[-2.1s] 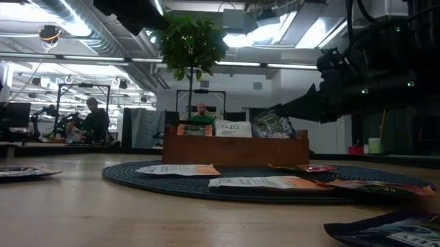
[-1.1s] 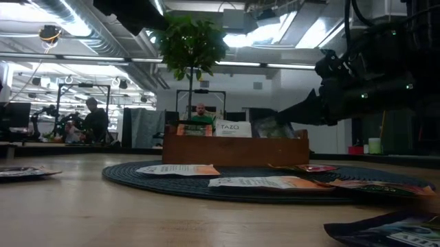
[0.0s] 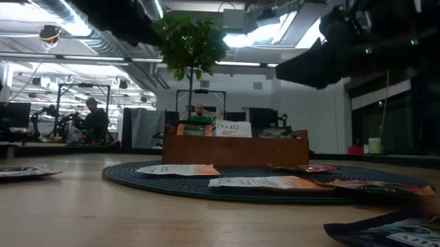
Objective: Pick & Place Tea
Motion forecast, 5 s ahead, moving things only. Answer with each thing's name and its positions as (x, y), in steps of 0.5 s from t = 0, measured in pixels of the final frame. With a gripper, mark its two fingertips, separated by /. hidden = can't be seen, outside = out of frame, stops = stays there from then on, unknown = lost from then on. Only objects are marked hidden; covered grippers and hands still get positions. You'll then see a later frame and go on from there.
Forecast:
robot's left gripper: (161, 44)/(161, 44) (162, 47)/(162, 47) (170, 34)/(170, 34) (141, 80)/(141, 80) (133, 117)/(133, 116) (137, 122)/(136, 117) (142, 120)/(145, 114) (144, 159)/(149, 153) (145, 163)/(150, 157) (143, 137)/(146, 130) (143, 138)/(148, 126)
robot's right gripper: (276, 67)/(277, 73) (264, 51)/(264, 52) (263, 70)/(263, 70) (217, 120)/(216, 120) (207, 155)/(207, 155) (210, 169)/(210, 169) (211, 170)/(211, 170) stops

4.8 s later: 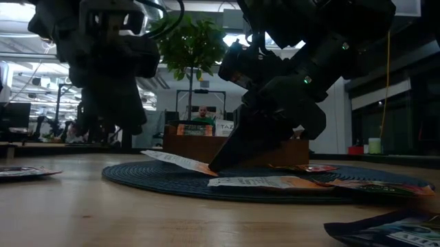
white and orange Tazo tea packet: (179, 162) (179, 162) (179, 161) (180, 161) (181, 158) (177, 147) (175, 125) (174, 87) (179, 56) (201, 56) (224, 59)
robot's left gripper: (141, 134)/(144, 126) (141, 145)/(152, 129) (149, 152)/(162, 136) (154, 170)/(167, 155) (162, 163)/(168, 154) (162, 156)/(162, 156) (160, 115)/(160, 115) (156, 74)/(156, 74) (157, 50)/(157, 49) (179, 57)/(179, 57) (205, 59)/(205, 59)
robot's right gripper: (213, 172)/(213, 172) (213, 172)/(213, 172) (214, 173)/(213, 172) (214, 173)/(214, 173) (214, 173)/(214, 173) (212, 171)/(212, 171) (215, 113)/(214, 115) (224, 45)/(222, 49) outside/(260, 2) outside outside

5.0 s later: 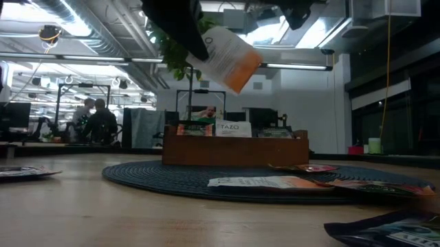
white and orange Tazo tea packet: (224, 59) (234, 60) (237, 63) (243, 69) (245, 73) (247, 73) (247, 73) (250, 60) (243, 55) (243, 64) (238, 83)
robot's left gripper: (205, 59)/(205, 59) (216, 61)/(215, 61) (219, 63)/(219, 63) (226, 72)/(226, 72) (227, 74)/(227, 74) (229, 73)/(229, 73) (229, 65)/(228, 66) (190, 16)/(188, 15) (157, 24)/(157, 24) (158, 30)/(158, 30) (159, 30)/(159, 29)
robot's right gripper: outside (248, 20)/(245, 36) (237, 24)/(236, 38) (237, 40)/(236, 50) (234, 40)/(233, 48) (233, 44)/(233, 45) (234, 43)/(234, 43) (240, 29)/(240, 29) (238, 36)/(238, 36) (247, 31)/(247, 31) (238, 56)/(238, 56)

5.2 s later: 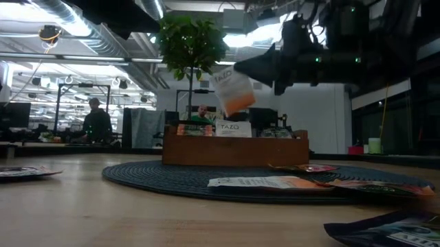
white and orange Tazo tea packet: (232, 91) (225, 113) (225, 120) (228, 128) (230, 132) (236, 137) stops
robot's left gripper: (159, 30)/(159, 29) (159, 29)/(159, 29) (159, 29)/(159, 29) (159, 29)/(159, 29) (159, 29)/(159, 29) (159, 29)/(159, 29) (158, 29)/(158, 28) (158, 24)/(157, 24) (157, 22)/(156, 21) (164, 20)/(164, 19) (201, 53)/(200, 51)
robot's right gripper: (235, 66)/(235, 66) (227, 87)/(227, 87) (226, 99)/(226, 99) (227, 107)/(227, 107) (225, 106)/(227, 108) (226, 84)/(227, 88) (235, 65)/(235, 68) (251, 57)/(251, 57) (267, 78)/(267, 78) (299, 106)/(299, 106) (320, 130)/(320, 130)

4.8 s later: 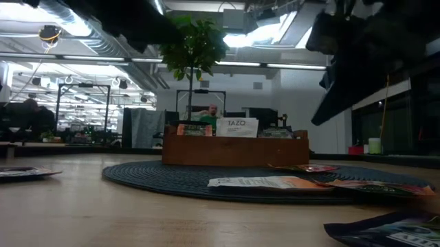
red and orange tea packet: (304, 168) (304, 168) (304, 168) (303, 167) (300, 166) (291, 167) (286, 161) (283, 159) stops
white and orange Tazo tea packet: (269, 183) (269, 183) (269, 183) (269, 183) (269, 183) (269, 183) (258, 183) (246, 182) (241, 182) stops
red and orange tea packet: (377, 189) (377, 189) (377, 189) (377, 189) (377, 189) (377, 189) (368, 189) (360, 189) (357, 189) stops
robot's left gripper: (184, 41)/(183, 38) (230, 55)/(231, 53) (254, 103)/(259, 97) (257, 135)/(264, 130) (259, 134)/(273, 119) (257, 138)/(274, 118) (254, 158)/(272, 138) (256, 155)/(273, 135) (255, 158)/(270, 140) (257, 154)/(264, 146) (258, 155)/(267, 144)
robot's right gripper: (315, 122)/(315, 122) (321, 142)/(321, 142) (329, 154)/(329, 154) (325, 162)/(325, 162) (322, 167)/(322, 167) (316, 161)/(316, 161) (309, 174)/(309, 174) stops

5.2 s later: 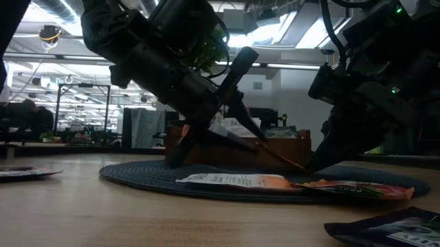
red and orange tea packet: (283, 158) (285, 161) (289, 156) (277, 123) (231, 85) (198, 77) (196, 75) (199, 87) (203, 111) (200, 121) (199, 130)
robot's left gripper: (259, 153)/(267, 145) (263, 149)/(263, 149) (267, 144)/(267, 144) (262, 106)/(262, 106) (210, 68)/(210, 68) (185, 60)/(185, 60) (184, 54)/(183, 54) (191, 74)/(191, 74) (200, 98)/(200, 98) (198, 105)/(198, 105) (198, 113)/(198, 113)
robot's right gripper: (308, 173)/(308, 173) (308, 173)/(308, 173) (318, 144)/(312, 148) (331, 104)/(323, 111) (320, 75)/(315, 82) (312, 61)/(308, 70) (307, 80)/(305, 88) (301, 87)/(300, 93) (302, 88)/(300, 95) stops

